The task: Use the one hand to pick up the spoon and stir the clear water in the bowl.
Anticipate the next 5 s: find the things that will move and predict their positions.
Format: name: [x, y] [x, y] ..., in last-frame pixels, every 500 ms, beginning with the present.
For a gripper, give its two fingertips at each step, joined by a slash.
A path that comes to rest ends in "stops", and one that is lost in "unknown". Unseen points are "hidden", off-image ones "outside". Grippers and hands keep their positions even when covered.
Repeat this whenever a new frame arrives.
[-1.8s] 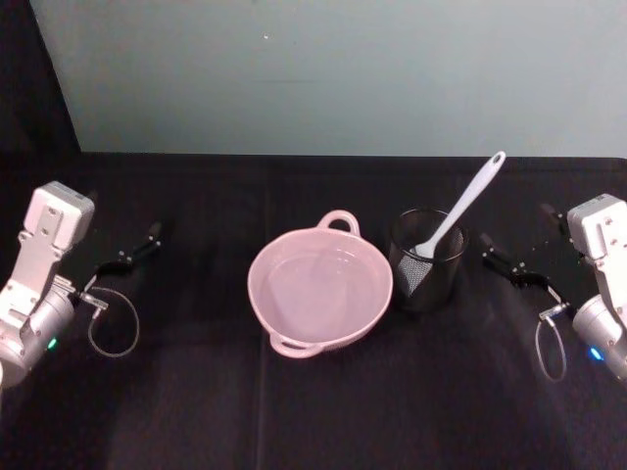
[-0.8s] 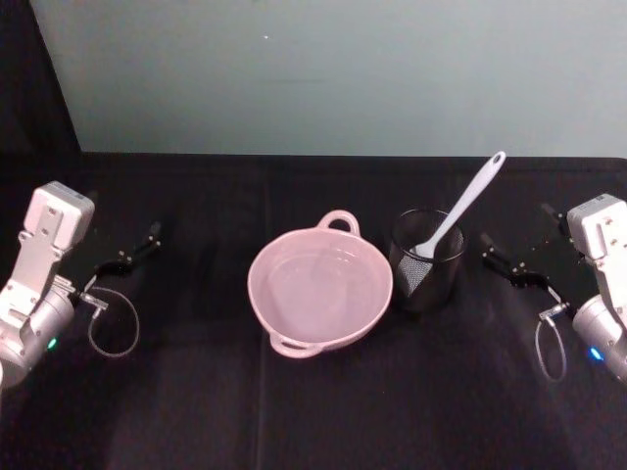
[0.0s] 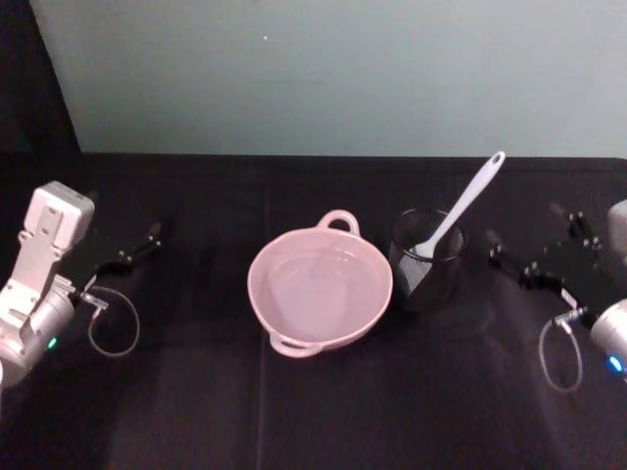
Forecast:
white silicone spoon: [452, 221] [452, 221] [452, 221] [452, 218] [452, 202] [452, 187] [449, 168] [439, 145] [438, 139] [438, 139] [365, 151]
robot's right gripper: [490, 240]/[549, 212] [479, 182]/[523, 183] [459, 163]/[495, 175] [453, 165]/[480, 176] [464, 167]/[474, 171] [468, 151]/[473, 152] [442, 108]/[450, 105] [424, 79]/[432, 75] [424, 77]/[432, 72] [424, 77]/[432, 73] [343, 90]/[350, 86]

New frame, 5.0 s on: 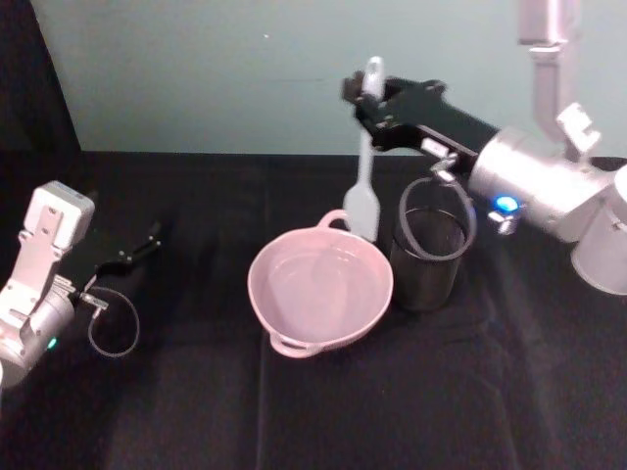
white silicone spoon: [365, 151] [341, 189] [317, 226] [293, 225] [306, 204] [316, 217] [323, 231] [323, 218] [324, 204] [338, 219] [310, 239]
robot's right gripper: [343, 90]/[350, 86] [290, 139]/[296, 134] [288, 183]/[294, 177] [263, 178]/[269, 173] [281, 153]/[287, 149] [321, 166]/[327, 161] [290, 190]/[297, 184] [254, 178]/[260, 172] [295, 154]/[301, 149] [323, 166]/[329, 161] [289, 193]/[295, 187]

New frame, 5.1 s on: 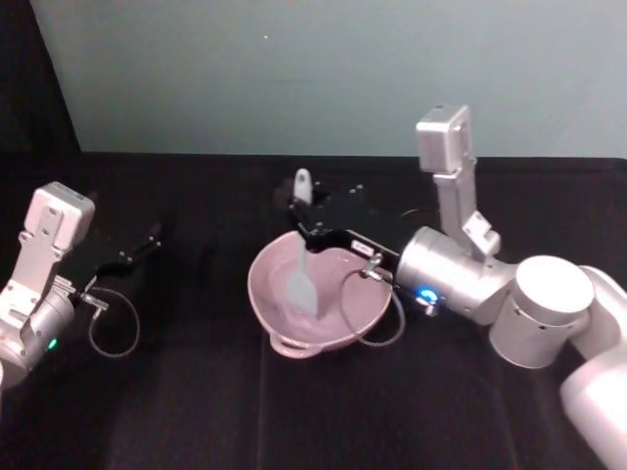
white silicone spoon: [302, 243] [307, 223] [312, 204] [346, 219] [317, 241] [289, 229] [307, 225] [336, 224] [321, 238] [295, 230] [291, 221]
robot's right gripper: [276, 195]/[282, 190] [255, 180]/[261, 175] [293, 153]/[299, 149] [326, 169]/[332, 165] [294, 194]/[300, 188] [258, 185]/[264, 180] [289, 160]/[295, 156] [322, 170]/[329, 165] [298, 194]/[304, 189] [259, 192]/[265, 187] [260, 164]/[266, 159]

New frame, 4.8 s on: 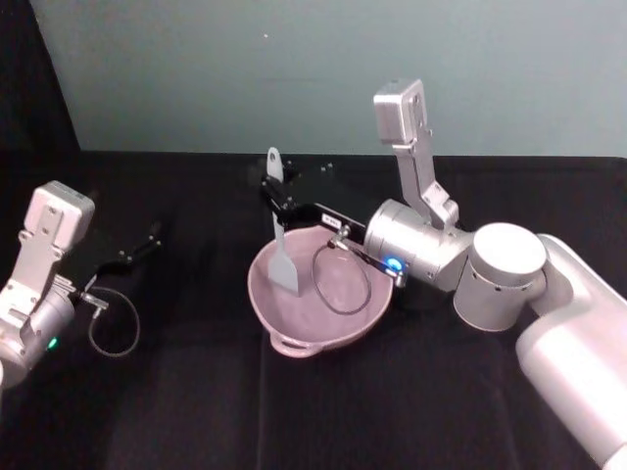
white silicone spoon: [280, 221] [308, 220] [335, 219] [301, 231] [284, 222] [304, 208] [317, 220] [347, 200] [383, 170] [419, 141] [429, 167]
robot's right gripper: [252, 174]/[258, 169] [283, 154]/[289, 150] [311, 171]/[317, 166] [277, 195]/[283, 190] [247, 173]/[253, 168] [280, 157]/[286, 152] [301, 171]/[307, 166] [287, 172]/[293, 167] [316, 104]/[323, 98] [396, 72]/[404, 67] [432, 108]/[439, 104]

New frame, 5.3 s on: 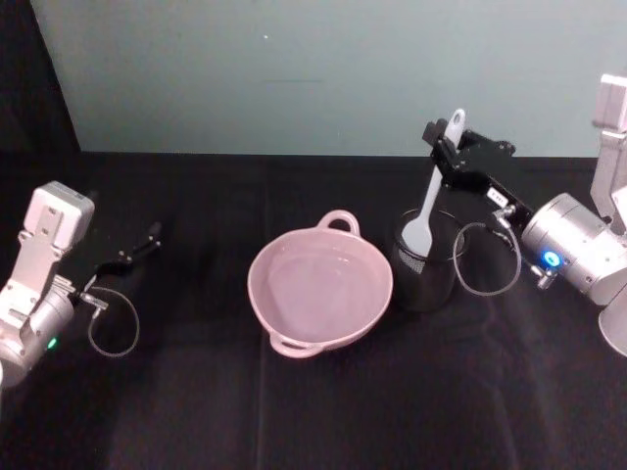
white silicone spoon: [431, 191] [436, 202] [440, 214] [443, 218] [447, 222] [452, 226] stops
robot's right gripper: [428, 131]/[435, 128] [439, 151]/[445, 150] [447, 156]/[453, 156] [450, 161]/[456, 161] [450, 165]/[462, 166] [451, 172]/[482, 176] [461, 197]/[501, 203] [496, 231]/[544, 232] [496, 234]/[551, 218] [476, 215]/[529, 188] [478, 217]/[532, 191]

